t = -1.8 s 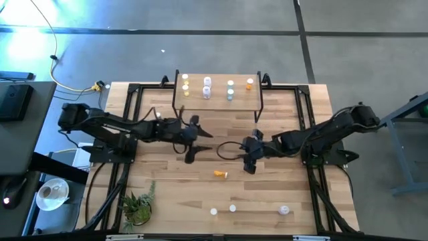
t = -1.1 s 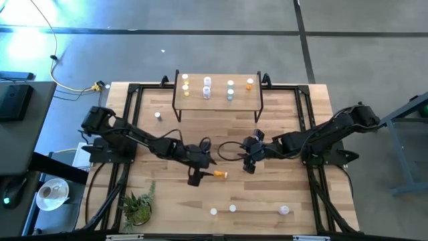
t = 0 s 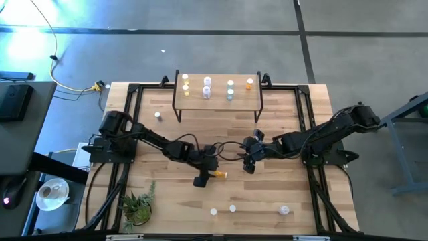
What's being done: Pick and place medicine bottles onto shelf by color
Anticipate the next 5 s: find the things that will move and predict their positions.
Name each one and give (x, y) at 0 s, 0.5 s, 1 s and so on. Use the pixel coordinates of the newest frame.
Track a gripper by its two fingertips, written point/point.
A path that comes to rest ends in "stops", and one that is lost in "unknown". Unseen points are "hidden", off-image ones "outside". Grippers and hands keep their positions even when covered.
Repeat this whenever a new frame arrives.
orange bottle with white cap: (221, 174) (221, 174) (221, 174) (225, 165) (239, 152) (243, 132) (242, 128) (242, 127) (243, 125) (243, 125) (246, 118)
robot's left gripper: (218, 168)/(215, 177) (218, 169)/(215, 178) (217, 171)/(216, 175) (223, 164)/(223, 167) (237, 150)/(236, 154) (241, 132)/(242, 137) (241, 128)/(242, 133) (241, 126)/(241, 131) (241, 127)/(242, 131) (241, 126)/(242, 132) (237, 118)/(239, 129)
robot's right gripper: (237, 154)/(239, 148) (237, 154)/(239, 148) (238, 154)/(240, 148) (242, 148)/(244, 142) (243, 143)/(244, 136) (241, 134)/(243, 124) (241, 127)/(244, 117) (241, 128)/(244, 119) (240, 126)/(242, 121) (241, 125)/(242, 121) (243, 120)/(245, 115)

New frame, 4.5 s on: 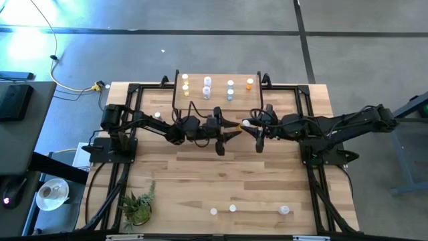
orange bottle with white cap: (243, 125) (246, 118) (254, 96) (257, 90) (249, 96) stops
robot's left gripper: (241, 126)/(242, 132) (237, 118)/(239, 129) (218, 107)/(220, 119) (199, 110)/(200, 122) (194, 109)/(196, 119) (193, 106)/(196, 115) (194, 107)/(196, 117) (194, 107)/(196, 116) (194, 107)/(196, 117) (193, 107)/(196, 117) (180, 110)/(185, 118)
robot's right gripper: (241, 125)/(242, 121) (243, 120)/(245, 115) (250, 96)/(253, 93) (253, 90)/(256, 87) (246, 96)/(249, 94) (247, 95)/(250, 92) (246, 96)/(249, 93) (246, 97)/(250, 92) (245, 96)/(250, 91) (249, 93)/(254, 88) (247, 107)/(250, 101)

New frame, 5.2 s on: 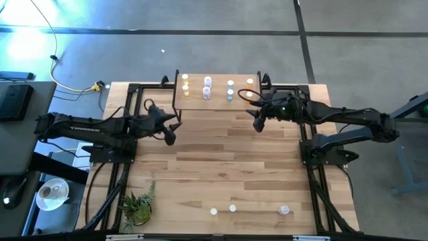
gray bottle with white cap: hidden (158, 116) hidden hidden hidden hidden hidden hidden hidden hidden (161, 107)
robot's left gripper: (177, 116)/(181, 123) (160, 122)/(167, 127) (154, 124)/(162, 127) (153, 124)/(161, 126) (153, 122)/(162, 123) (155, 118)/(164, 120) (156, 118)/(162, 119) (157, 119)/(160, 120) (157, 120)/(160, 122) (160, 116)/(163, 118) (163, 107)/(166, 109)

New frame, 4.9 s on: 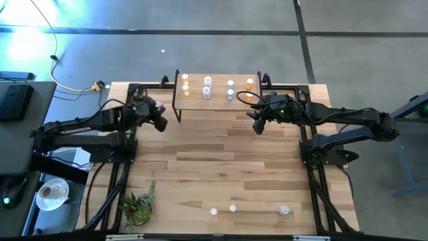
gray bottle with white cap: (159, 106) (171, 114) (183, 131) (191, 145) (193, 149) (198, 149) (203, 149) (207, 149) (208, 148) (210, 148) (212, 147)
robot's left gripper: (162, 107)/(164, 109) (176, 115)/(178, 118) (189, 133)/(190, 137) (194, 147)/(195, 151) (194, 151)/(195, 154) (197, 152)/(198, 156) (203, 148)/(204, 152) (210, 150)/(210, 154) (212, 149)/(212, 153) stops
robot's right gripper: (246, 113)/(250, 107) (246, 113)/(250, 108) (238, 122)/(241, 115) (223, 150)/(222, 142) (220, 154)/(219, 146) (218, 154)/(217, 146) (208, 153)/(207, 146) (206, 154)/(205, 144) (208, 154)/(207, 145) (208, 154)/(207, 146) (208, 150)/(208, 146)

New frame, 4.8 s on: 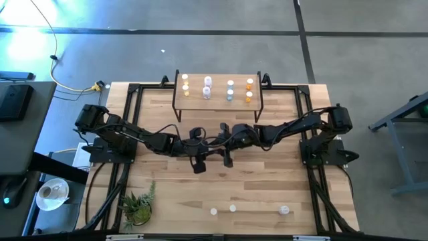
gray bottle with white cap: (211, 148) (213, 146) (221, 132) (232, 116) (238, 114) (244, 113) (239, 108) (230, 103) stops
robot's left gripper: (213, 149)/(213, 153) (213, 148)/(214, 154) (211, 144)/(212, 153) (206, 139)/(207, 149) (200, 133)/(201, 143) stops
robot's right gripper: (208, 151)/(208, 146) (209, 150)/(209, 146) (215, 135)/(216, 130) (231, 111)/(233, 105) (240, 105)/(243, 100) (243, 112)/(245, 108) (231, 109)/(233, 105) (226, 103)/(229, 99) stops

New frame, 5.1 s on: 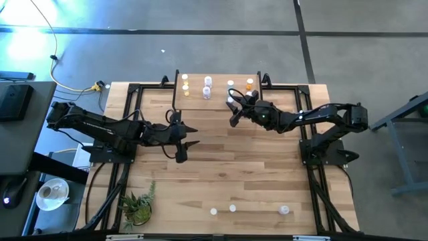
small white-capped bottle: (214, 212) (214, 212) (214, 212) (214, 212) (214, 212) (214, 212) (215, 212) (215, 212) (215, 212) (216, 211) (217, 201)
robot's left gripper: (198, 131)/(200, 141) (198, 132)/(200, 141) (203, 151)/(202, 161) (208, 177)/(206, 186) (205, 201)/(201, 210) (210, 205)/(207, 214) (216, 207)/(213, 215) (217, 209)/(214, 217) (218, 209)/(215, 218) (218, 211)/(216, 215) (217, 206)/(215, 210)
robot's right gripper: (226, 102)/(231, 97) (228, 101)/(233, 95) (229, 112)/(233, 105) (232, 125)/(235, 117) (233, 140)/(235, 132) (236, 155)/(236, 147) stops

